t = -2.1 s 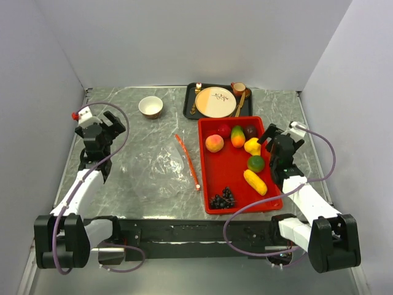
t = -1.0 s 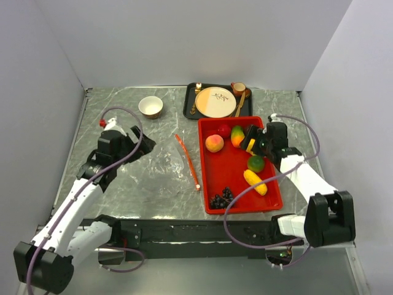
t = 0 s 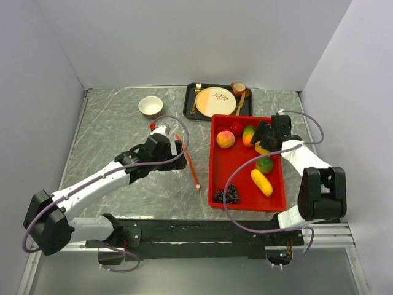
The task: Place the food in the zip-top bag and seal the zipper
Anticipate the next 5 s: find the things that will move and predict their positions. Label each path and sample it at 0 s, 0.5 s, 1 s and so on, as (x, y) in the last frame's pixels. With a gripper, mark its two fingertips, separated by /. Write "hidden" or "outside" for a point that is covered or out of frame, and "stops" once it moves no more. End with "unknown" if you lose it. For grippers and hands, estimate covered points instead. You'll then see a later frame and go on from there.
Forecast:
robot's left gripper: (166, 164)/(186, 162) (167, 161)/(187, 159) (189, 171)/(208, 173) (204, 184)/(223, 187) (213, 187)/(232, 190) (208, 180)/(227, 182) (171, 157)/(192, 152) (173, 158)/(193, 154) (176, 157)/(192, 154) (179, 156)/(188, 155) (182, 157)/(182, 157)
robot's right gripper: (253, 142)/(271, 149) (265, 130)/(282, 142) (268, 125)/(283, 137) (261, 127)/(276, 138) (256, 117)/(270, 127) (254, 115)/(271, 124) (253, 119)/(270, 129) (244, 126)/(261, 135) (242, 131)/(259, 139) (241, 132)/(258, 140) (237, 138)/(254, 145)

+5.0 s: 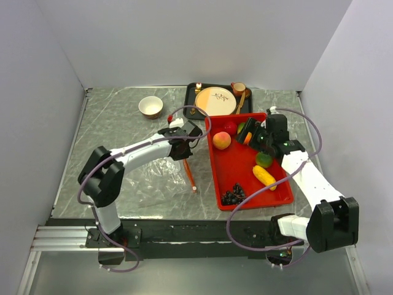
clear zip-top bag with orange zipper: (157, 173) (153, 176) (154, 175) (155, 174) (156, 174) (157, 174) (148, 173) stops
bunch of dark grapes: (233, 195) (233, 195) (233, 195) (233, 195) (233, 195) (233, 195) (233, 195) (233, 195) (233, 195) (232, 195) (232, 181)
robot's left gripper: (182, 156)/(182, 156) (178, 164)/(178, 164) (178, 161)/(178, 161) (179, 159)/(179, 159) (172, 161)/(172, 161) (156, 156)/(156, 156) (161, 156)/(161, 156) (165, 156)/(165, 156) stops
robot's right gripper: (235, 138)/(252, 146) (211, 148)/(224, 150) (189, 164)/(199, 164) (181, 161)/(189, 161) (184, 155)/(185, 155) (187, 156)/(187, 156) (195, 142)/(213, 144) (233, 174)/(252, 183) (237, 186)/(257, 196) (240, 191)/(240, 191) (236, 155)/(236, 155)

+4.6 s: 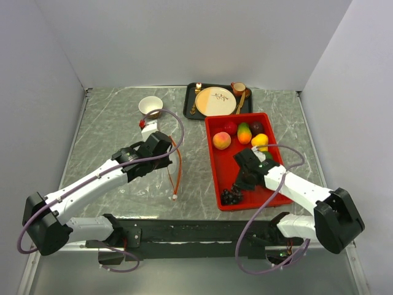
clear zip-top bag with orange zipper: (149, 174) (149, 174) (149, 174) (149, 174) (149, 174) (149, 174) (150, 174) (152, 174) (154, 173) (157, 172) (158, 172)
bunch of dark grapes: (232, 195) (232, 176) (232, 165) (232, 166) (230, 157) (214, 155) (192, 162) (183, 165) (181, 165) (181, 166) (178, 170)
robot's left gripper: (167, 159)/(167, 159) (166, 158)/(166, 158) (166, 158)/(166, 158) (167, 160)/(167, 160) (167, 160)/(167, 160) (168, 161)/(168, 161) (170, 159)/(170, 159) (171, 159)/(171, 159) (173, 158)/(173, 158) (176, 157)/(176, 157) (172, 154)/(172, 154)
robot's right gripper: (239, 187)/(239, 187) (231, 149)/(238, 151) (231, 154)/(250, 160) (228, 161)/(240, 165) (232, 159)/(235, 160) (217, 155)/(219, 155) (188, 161)/(190, 162) (180, 161)/(182, 162) (177, 160)/(179, 161) (178, 163)/(181, 163) (176, 152)/(191, 153)

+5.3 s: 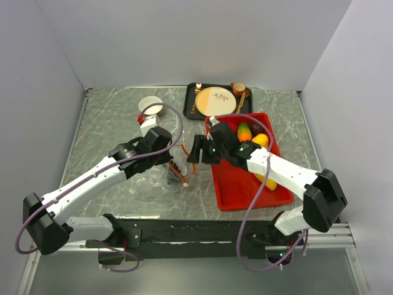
clear zip-top bag with orange zipper: (158, 172) (158, 172) (157, 171) (145, 158) (152, 166) (156, 170) stops
bunch of dark grapes: (174, 173) (173, 173) (171, 172) (139, 168) (137, 181) (139, 185) stops
yellow corn cob: (265, 178) (265, 178) (265, 178) (265, 178) (265, 178) (265, 178) (265, 178) (263, 178) (253, 175) (236, 163) (201, 155)
robot's left gripper: (168, 154)/(168, 154) (166, 153)/(166, 153) (163, 153)/(163, 153) (127, 136)/(127, 136) (148, 148)/(148, 148) (162, 149)/(162, 149) (167, 150)/(167, 150) (167, 151)/(167, 151) stops
robot's right gripper: (187, 160)/(201, 161) (187, 172)/(199, 173) (187, 168)/(187, 168) (163, 143)/(163, 143) (177, 164)/(177, 164) (198, 150)/(217, 153) (254, 162)/(273, 173) (256, 171)/(276, 180) (250, 174)/(258, 177) (231, 157)/(240, 161) (190, 151)/(198, 153)

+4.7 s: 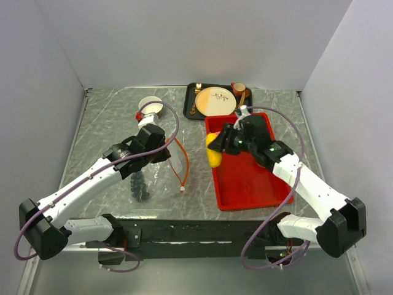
yellow corn cob: (214, 150) (189, 160) (177, 164) (156, 174) (149, 178) stops
green-yellow round citrus: (264, 159) hidden hidden hidden (264, 159) (264, 159) (264, 159) (261, 158) (255, 158) (246, 158) (236, 157)
robot's right gripper: (209, 146)/(217, 148) (179, 158)/(186, 158) (170, 164)/(178, 164) (167, 160)/(179, 160) (201, 135)/(220, 137) (249, 151)/(267, 160) (256, 153)/(274, 164) (257, 154)/(271, 161) (249, 153)/(264, 160) (241, 153)/(256, 159) (232, 154)/(247, 159)

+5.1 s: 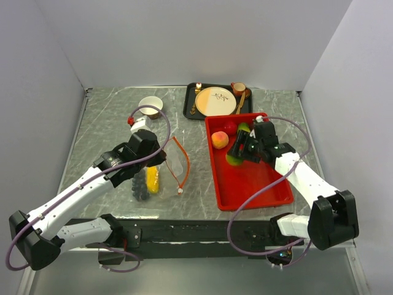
green-yellow round citrus: (235, 157) (205, 153) (182, 164) (175, 167) (163, 175) stops
yellow pear: hidden (260, 143) (260, 143) (260, 143) hidden (260, 144) (260, 144) (258, 144) (255, 146) (240, 141) (201, 141)
robot's right gripper: (229, 153)/(243, 158) (199, 147)/(212, 148) (175, 162)/(189, 161) (166, 162)/(183, 159) (191, 143)/(211, 144) (246, 133)/(265, 139) (250, 135)/(268, 143) (255, 137)/(266, 142) (253, 139)/(264, 144) (240, 134)/(250, 139) (201, 135)/(209, 139)

